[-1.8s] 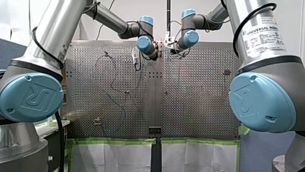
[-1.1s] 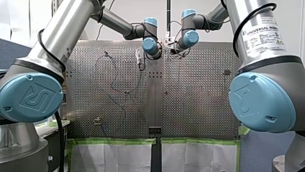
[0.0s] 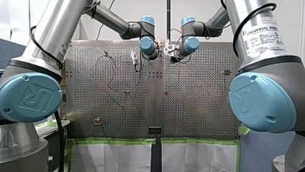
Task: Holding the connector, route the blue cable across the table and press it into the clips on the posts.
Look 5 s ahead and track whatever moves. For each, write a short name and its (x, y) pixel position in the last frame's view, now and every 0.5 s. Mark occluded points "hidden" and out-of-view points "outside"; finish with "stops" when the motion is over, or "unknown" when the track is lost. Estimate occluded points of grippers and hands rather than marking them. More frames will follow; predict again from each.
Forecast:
blue cable with connector: (125, 87) (126, 88) (127, 88) (128, 89) (129, 90) (130, 90) (132, 91) stops
robot's left gripper: (154, 55) (152, 60) (152, 72) (153, 87) (153, 98) (159, 98) (161, 95) (158, 95) (155, 91) stops
robot's right gripper: (172, 60) (174, 65) (175, 73) (177, 79) (179, 91) (183, 89) (187, 91) (190, 93) (193, 88) stops

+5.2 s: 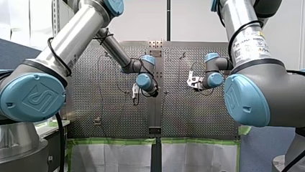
robot's left gripper: (156, 92) (162, 91) (175, 87) (180, 92) (179, 94) (178, 90) (179, 94) (180, 92) (180, 83) (181, 77) (181, 69)
robot's right gripper: (195, 88) (196, 88) (197, 88) (198, 88) (198, 88) (199, 88) (198, 88) (198, 87) (197, 83) (197, 71) (197, 64)

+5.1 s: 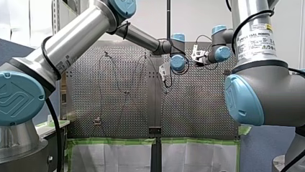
robot's left gripper: (181, 68) (179, 63) (178, 61) (176, 60) (172, 59) (174, 61) (175, 63) (178, 61) (175, 52) (168, 43) (169, 56)
robot's right gripper: (197, 63) (197, 57) (196, 51) (197, 52) (197, 52) (197, 52) (197, 53) (197, 53) stops

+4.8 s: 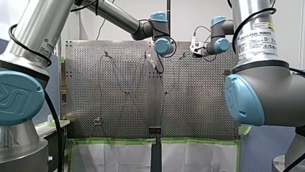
robot's left gripper: (169, 47) (168, 68) (166, 76) (163, 82) (158, 88) (153, 93) (147, 98) (143, 101) stops

